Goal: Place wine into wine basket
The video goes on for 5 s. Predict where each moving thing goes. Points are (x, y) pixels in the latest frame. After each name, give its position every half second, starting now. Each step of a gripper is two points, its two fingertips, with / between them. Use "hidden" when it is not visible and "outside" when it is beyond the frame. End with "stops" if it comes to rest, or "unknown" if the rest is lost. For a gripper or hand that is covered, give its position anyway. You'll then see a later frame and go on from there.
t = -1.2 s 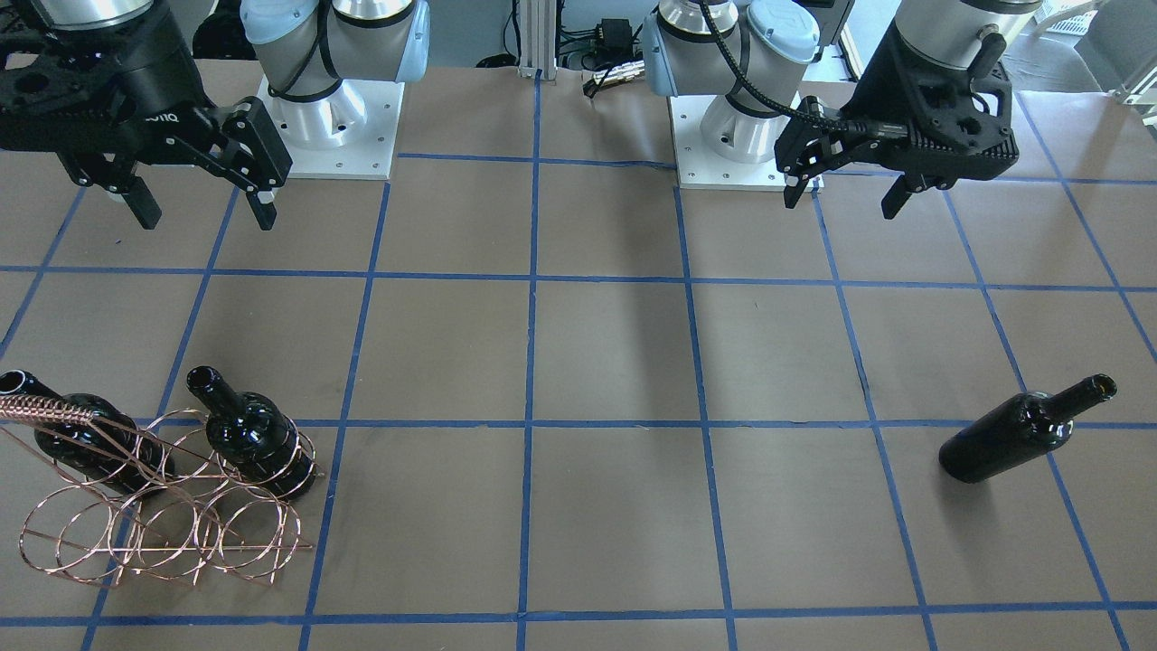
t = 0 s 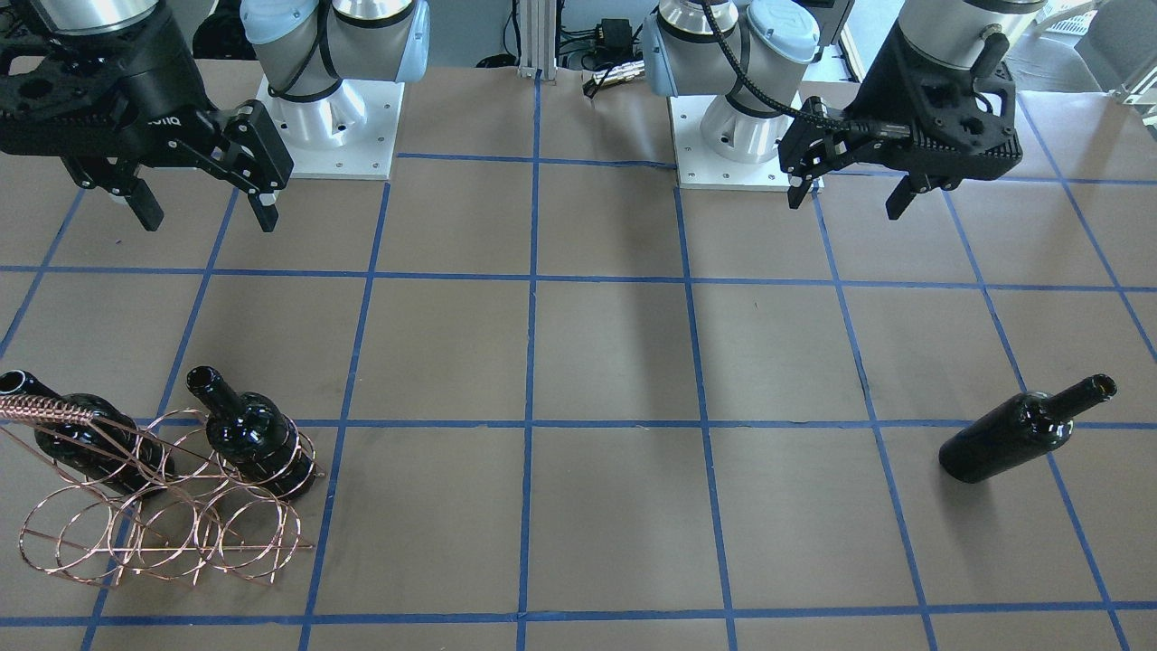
robot's left gripper: (885, 213)/(796, 204) (890, 218)/(801, 210) (898, 219)/(809, 212) (983, 231)/(895, 227) (1072, 287)/(981, 279) (1123, 355)/(1033, 342) (1148, 382)/(1061, 370) (1134, 401)/(1056, 395) (1118, 413)/(1054, 408) (1110, 416)/(1050, 411) (1103, 417)/(1051, 412)

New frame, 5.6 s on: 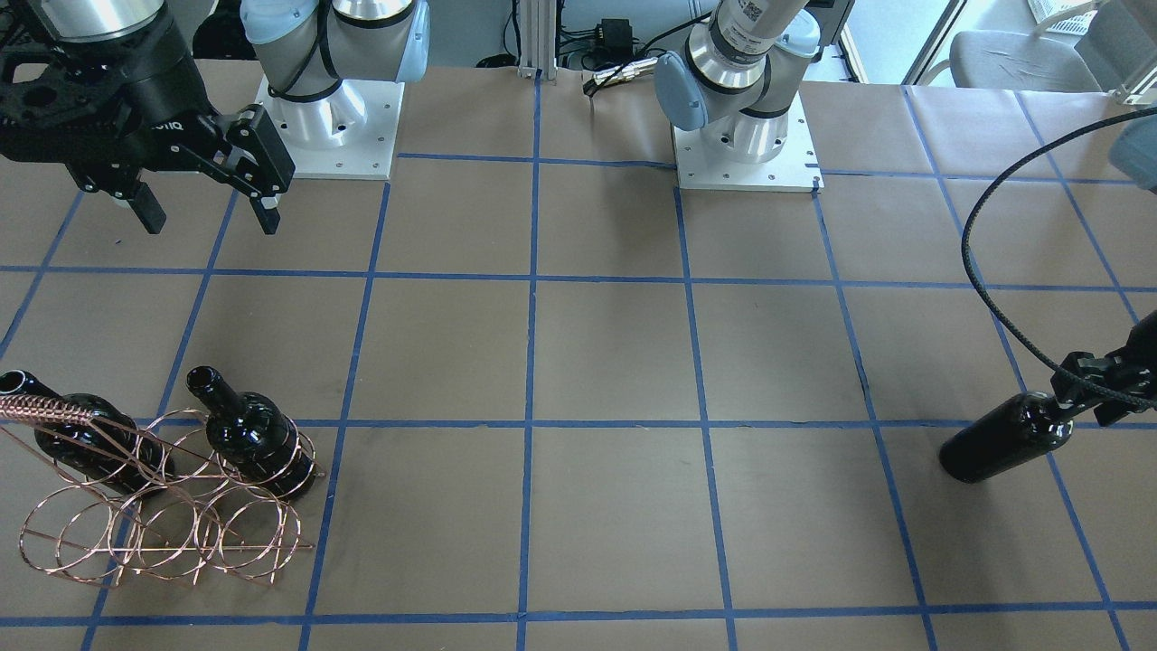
dark wine bottle: (1016, 432) (1013, 428) (1007, 425) (946, 426) (877, 426) (774, 406) (642, 351) (630, 330) (623, 311) (616, 295) (616, 295)
robot's left gripper: (1098, 416)/(1052, 412) (1087, 415)/(1052, 411) (1076, 406)/(1052, 404) (1058, 399)/(1032, 397) (907, 397)/(880, 398) (749, 364)/(723, 365) (666, 317)/(641, 317) (657, 293)/(633, 294) (647, 279)/(624, 279) (648, 269)/(624, 269) (646, 268)/(623, 268)

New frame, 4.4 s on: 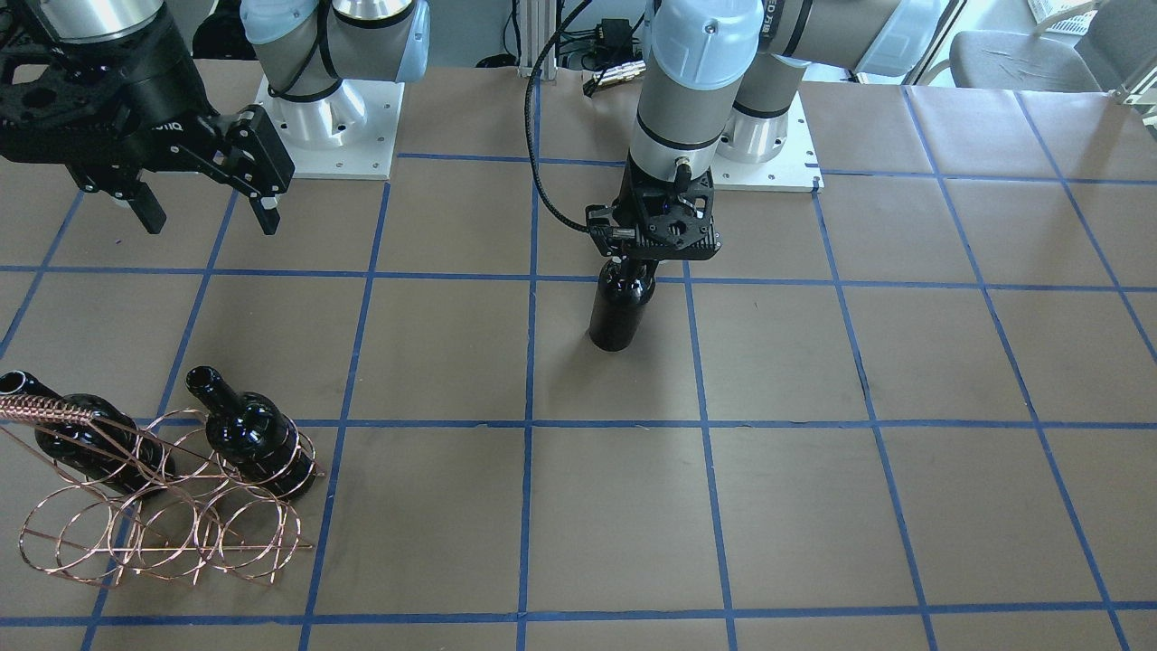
robot's left gripper: (647, 270)/(624, 270) (646, 268)/(623, 267) (648, 268)/(618, 267) (688, 226)/(610, 224) (788, 242)/(704, 242) (921, 239)/(833, 243) (944, 224)/(859, 228) (941, 214)/(857, 219) stops
robot's right gripper: (273, 229)/(167, 227) (272, 229)/(165, 227) (269, 224)/(162, 221) (269, 231)/(161, 229) (304, 224)/(199, 222) (476, 204)/(380, 199) (601, 208)/(514, 201) (643, 223)/(565, 216) (655, 248)/(581, 245) (658, 256)/(589, 254) (643, 259)/(600, 258)

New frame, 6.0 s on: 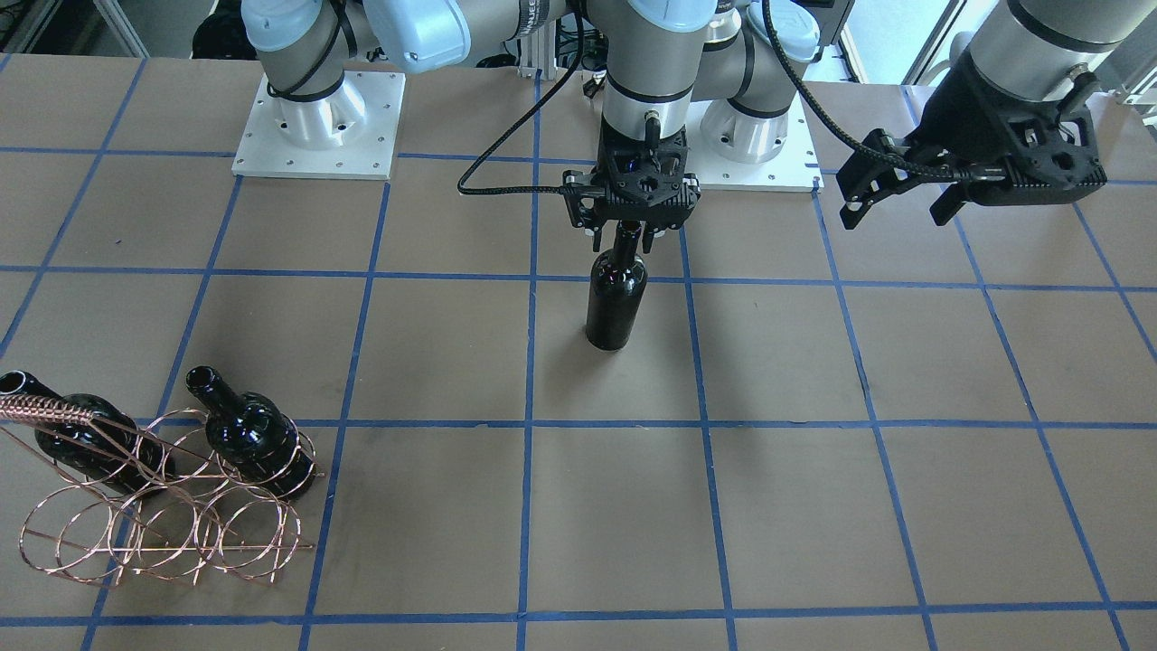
dark wine bottle: (616, 295) (616, 294) (616, 293) (616, 293) (616, 294) (616, 294) (616, 295) (615, 295) (521, 288) (401, 280) (280, 271)
robot's left gripper: (931, 219)/(848, 223) (928, 216)/(846, 220) (920, 200)/(839, 204) (938, 194)/(855, 201) (941, 193)/(857, 201) (942, 193)/(859, 201) (953, 189)/(868, 199) (950, 189)/(865, 199) (919, 194)/(835, 199) (886, 198)/(800, 197) (858, 191)/(769, 186)
robot's right gripper: (642, 249)/(596, 247) (642, 249)/(598, 247) (635, 249)/(605, 248) (630, 246)/(616, 246) (637, 245)/(607, 244) (643, 244)/(588, 242) (634, 249)/(598, 248) (630, 249)/(604, 248) (602, 234)/(576, 234) (432, 205)/(402, 208) (228, 225)/(195, 232)

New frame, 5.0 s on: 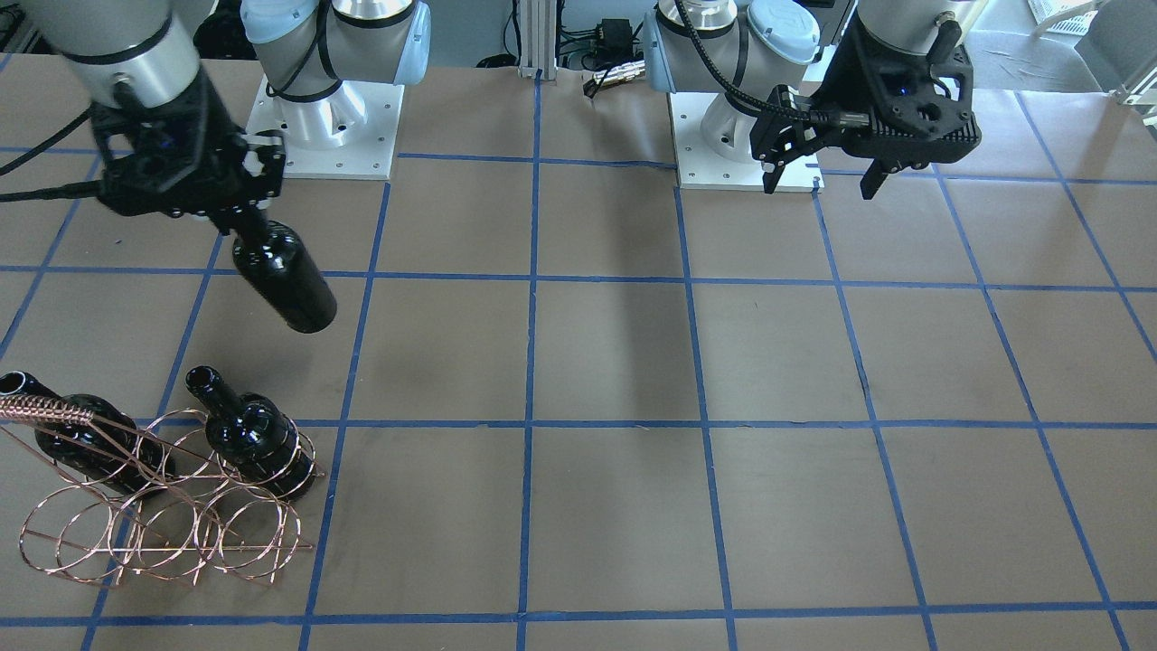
dark wine bottle: (280, 271) (166, 315) (143, 351) (130, 386) (121, 418) (135, 419) (148, 421) (158, 426) (164, 433) stops
robot's right gripper: (228, 225)/(195, 232) (129, 249)/(91, 256) (74, 302)/(31, 310) (63, 343)/(19, 350) (62, 355)/(19, 363) (82, 353)/(41, 361) (107, 359)/(69, 367) (118, 366)/(81, 375) (123, 367)/(56, 382) (152, 335)/(39, 347) (283, 249)/(178, 245)

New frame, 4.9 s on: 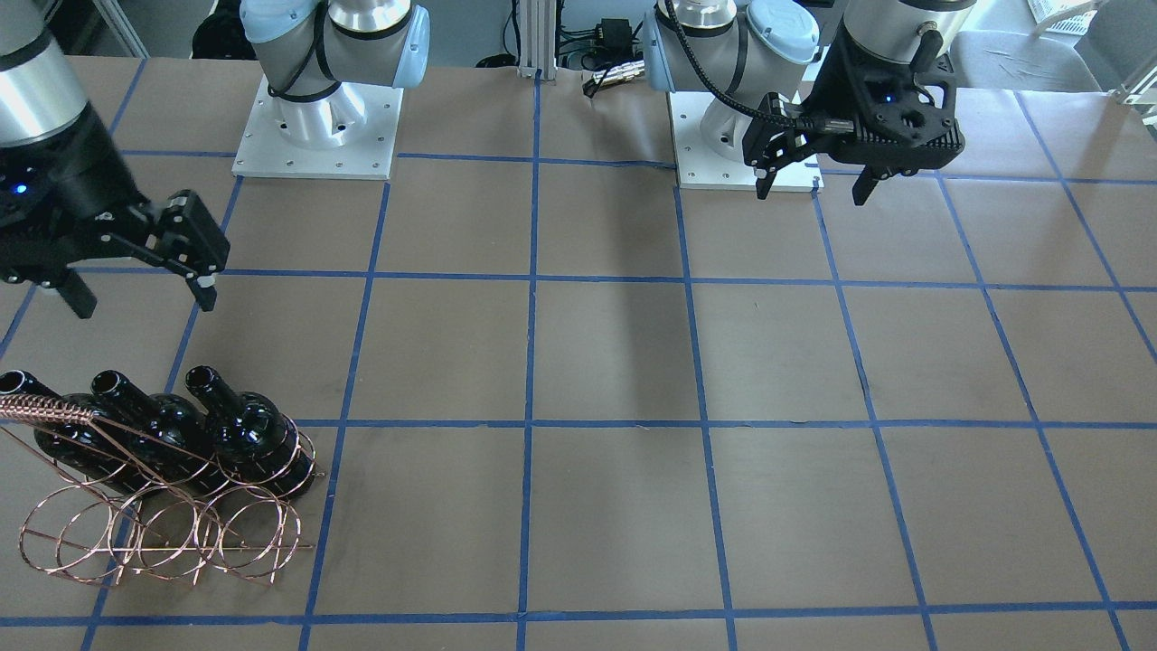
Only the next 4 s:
robot's right gripper: (253, 274)/(143, 274) (305, 224)/(202, 215) (303, 213)/(201, 206) (307, 211)/(207, 206) (303, 214)/(205, 209) (285, 254)/(183, 247) (311, 240)/(213, 234) (306, 251)/(207, 245) (306, 254)/(206, 249)

